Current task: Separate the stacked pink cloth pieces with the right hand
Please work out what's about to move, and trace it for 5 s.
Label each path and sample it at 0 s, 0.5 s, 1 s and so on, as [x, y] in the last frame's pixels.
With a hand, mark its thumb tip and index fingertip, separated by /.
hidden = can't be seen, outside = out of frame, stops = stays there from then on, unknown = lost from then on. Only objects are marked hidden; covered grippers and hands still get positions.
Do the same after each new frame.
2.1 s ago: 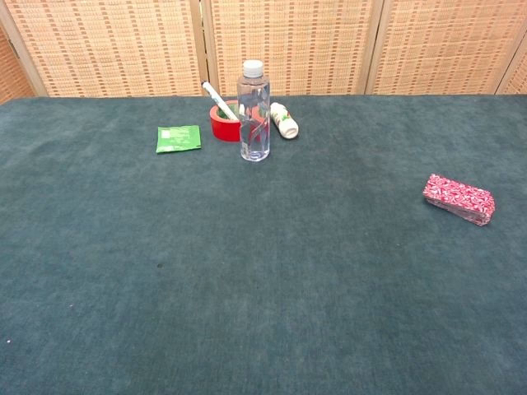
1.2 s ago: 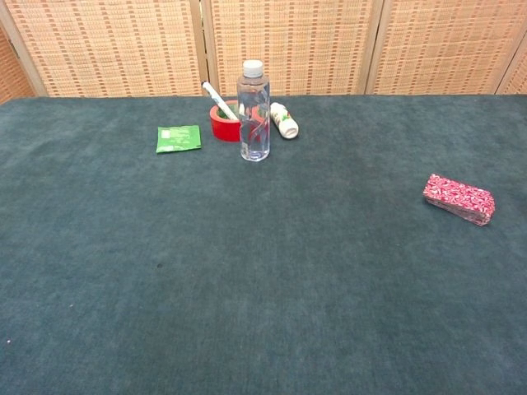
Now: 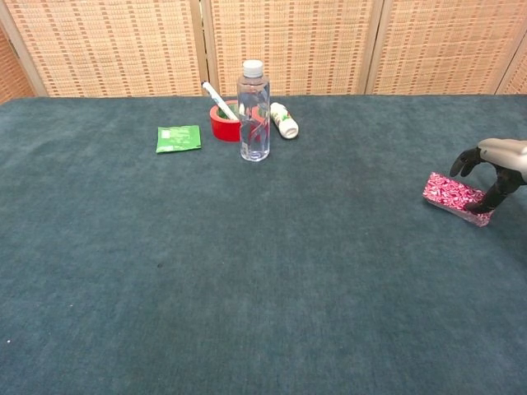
pink patterned cloth piece: [459, 196] [457, 195] [457, 194] [458, 196] [458, 196] [458, 197] [455, 196] [455, 194] [457, 189] [436, 201] [399, 225]
five-fingered robot hand: [467, 207]/[452, 174] [473, 205]/[456, 170] [465, 211]/[448, 170] [459, 211]/[445, 174] [459, 213]/[445, 178] [459, 214]/[446, 181] [455, 211]/[445, 179] [455, 210]/[446, 177] [458, 205]/[448, 173] [440, 219]/[425, 184] [407, 247]/[386, 206]

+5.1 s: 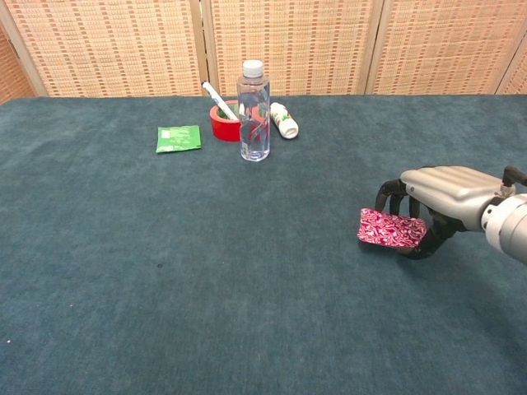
pink patterned cloth piece: [392, 230] [403, 239] stops
pink patterned cloth piece: hidden hidden [459, 200] [459, 200] [459, 200] [459, 202] [457, 201] [456, 199] [457, 192] [479, 217] [515, 265]
five-fingered robot hand: [400, 253]/[378, 211] [424, 248]/[390, 181] [454, 224]/[431, 160] [472, 216]/[457, 162] [463, 218]/[448, 175] [459, 216]/[447, 184] [456, 215]/[446, 184] [454, 212]/[447, 181] [456, 207]/[447, 174] [485, 235]/[466, 198] [525, 284]/[495, 240]

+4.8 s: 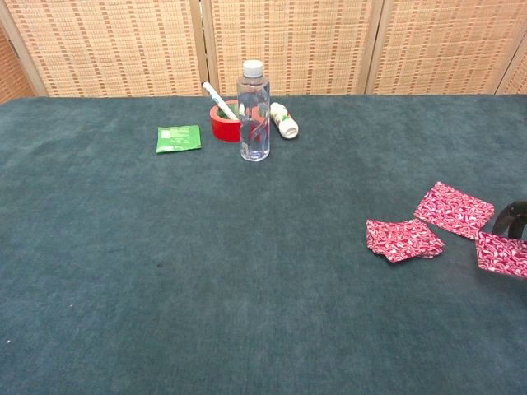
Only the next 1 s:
pink patterned cloth piece: [512, 256] [519, 278] [518, 280]
five-fingered robot hand: [525, 275]/[496, 235] [525, 297]/[494, 249] [525, 239]/[515, 179]

